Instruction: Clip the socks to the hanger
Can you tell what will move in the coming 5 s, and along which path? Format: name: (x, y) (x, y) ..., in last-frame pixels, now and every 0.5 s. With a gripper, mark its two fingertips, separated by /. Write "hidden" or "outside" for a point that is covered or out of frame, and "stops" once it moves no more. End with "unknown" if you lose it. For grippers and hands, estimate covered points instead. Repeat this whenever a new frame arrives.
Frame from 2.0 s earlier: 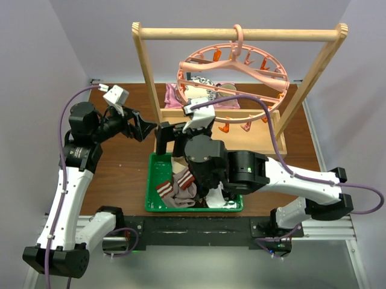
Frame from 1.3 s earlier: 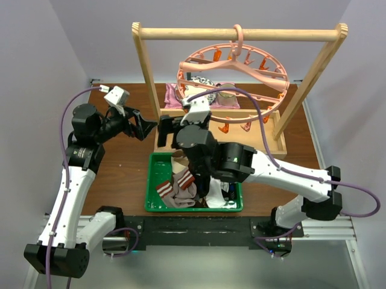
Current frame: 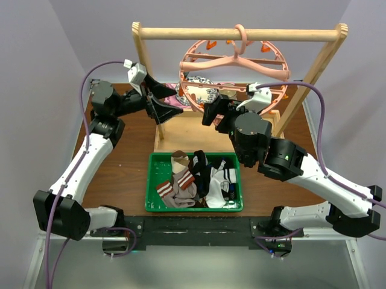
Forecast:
pink round clip hanger: (234, 75) (234, 76) (234, 77) (235, 79) (236, 80) (233, 80) (231, 80) (232, 81) (233, 83) (240, 84) (248, 84)
robot's left gripper: (177, 93)/(183, 109) (185, 99)/(189, 115) (190, 98)/(191, 115) (191, 102)/(191, 105) (190, 100)/(191, 103) (185, 102)/(187, 105) (184, 101)/(185, 103) (183, 102)/(185, 104) (183, 101)/(186, 102) (183, 100)/(187, 102) (178, 97)/(191, 102)
robot's right gripper: (207, 103)/(231, 107) (211, 102)/(235, 107) (217, 102)/(242, 107) (221, 102)/(245, 107) (173, 134)/(197, 124) (173, 144)/(194, 135) (173, 124)/(185, 122) (171, 118)/(189, 115) (181, 110)/(198, 107) (183, 107)/(187, 106) (195, 101)/(198, 100)

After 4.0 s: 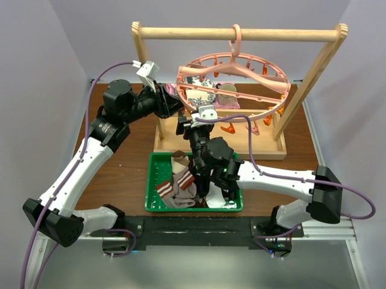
pink round clip hanger: (233, 84) (241, 84) (249, 84) (252, 82) (245, 79) (240, 77) stops
robot's left gripper: (182, 101)/(186, 103) (183, 100)/(187, 102) (178, 97)/(191, 103) (184, 98)/(194, 105) (190, 96)/(195, 105) (193, 98)/(197, 106) (196, 96)/(201, 104) (197, 95)/(201, 101) (200, 97)/(200, 98) (199, 95)/(200, 96) (199, 101)/(200, 102)
robot's right gripper: (181, 109)/(198, 107) (184, 106)/(187, 106) (196, 100)/(200, 99) (198, 102)/(201, 102) (194, 104)/(197, 103) (191, 104)/(194, 104) (187, 106)/(190, 105) (187, 106)/(190, 105) (187, 105)/(190, 104) (190, 118)/(206, 112) (204, 155)/(216, 149)

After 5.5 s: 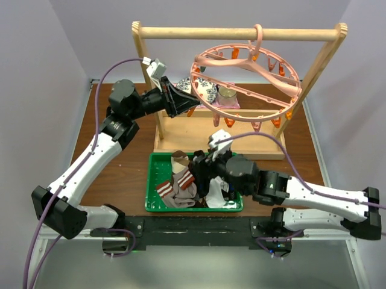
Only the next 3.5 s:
white sock with black stripes: (219, 187) (219, 187) (218, 187) (217, 186) (213, 185) (195, 175) hidden (200, 173)
robot's right gripper: (191, 162)/(208, 150) (200, 179)/(216, 172) (214, 188)/(229, 186) (213, 193)/(221, 191) (213, 185)/(213, 185) (195, 170)/(195, 170) (176, 175)/(188, 169) (203, 180)/(214, 180)

